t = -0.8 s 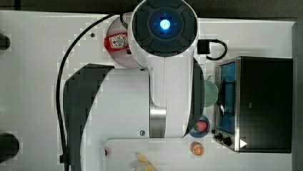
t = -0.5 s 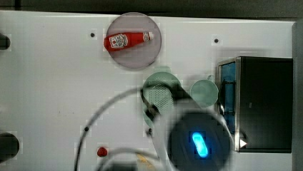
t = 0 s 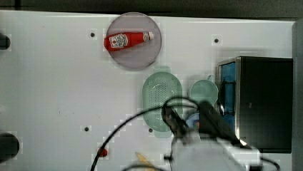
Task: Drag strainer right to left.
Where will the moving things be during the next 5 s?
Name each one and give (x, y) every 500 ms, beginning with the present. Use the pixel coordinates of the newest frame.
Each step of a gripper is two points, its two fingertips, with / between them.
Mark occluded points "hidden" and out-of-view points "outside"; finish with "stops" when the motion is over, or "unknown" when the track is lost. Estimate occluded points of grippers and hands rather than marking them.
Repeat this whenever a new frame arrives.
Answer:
green oval strainer: (162, 102) (162, 102) (162, 102) (162, 102) (160, 102) (146, 103) (132, 105) (112, 106) (95, 107) (81, 103) (65, 103)
gripper: (193, 141)/(172, 113) (171, 120)/(162, 99) (159, 114)/(155, 95) (152, 116)/(149, 97) (149, 114)/(147, 95) (139, 112)/(139, 93) (120, 118)/(120, 99) (98, 117)/(98, 98) (80, 118)/(81, 99) (67, 111)/(69, 92) (52, 113)/(52, 94)

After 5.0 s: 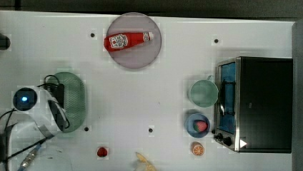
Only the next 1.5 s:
green oval strainer: (66, 102) (55, 103) stops
gripper: (54, 113)/(54, 94) (50, 121)/(50, 102) (57, 113)/(52, 90) (132, 89)/(117, 59)

